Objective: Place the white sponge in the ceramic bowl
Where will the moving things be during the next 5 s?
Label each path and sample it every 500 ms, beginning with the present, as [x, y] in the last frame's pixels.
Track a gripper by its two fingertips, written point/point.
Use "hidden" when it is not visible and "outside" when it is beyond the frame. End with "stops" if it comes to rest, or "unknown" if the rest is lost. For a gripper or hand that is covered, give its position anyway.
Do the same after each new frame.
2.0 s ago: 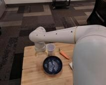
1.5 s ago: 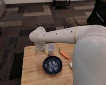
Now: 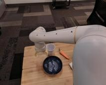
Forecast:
robot's right gripper: [37, 55]/[48, 54] [37, 55]/[48, 54] [37, 55]/[48, 54] [37, 55]/[48, 54] [37, 55]/[48, 54] [37, 55]/[48, 54] [41, 54]/[51, 53] [54, 55]/[64, 54] [54, 55]/[65, 54] [55, 56]/[65, 54] [59, 58]/[68, 55]

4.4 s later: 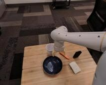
white sponge: [75, 67] [75, 67] [75, 67] [75, 67] [75, 67] [75, 67] [75, 67] [75, 67] [74, 67] [73, 67] [71, 64]
robot's right gripper: [54, 56]/[65, 54] [58, 57]/[67, 55] [63, 59]/[72, 56] [66, 62]/[75, 58] [67, 63]/[75, 58] [68, 64]/[76, 59] [70, 66]/[78, 62] [71, 68]/[79, 64] [71, 69]/[79, 65] [72, 67]/[74, 66] [71, 64]/[72, 63]

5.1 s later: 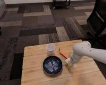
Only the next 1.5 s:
white sponge: [71, 64] [66, 61] [59, 59] [53, 61]
robot's right gripper: [71, 63]/[72, 63] [65, 59]/[66, 59] [60, 59]/[60, 58] [54, 61]/[55, 58]

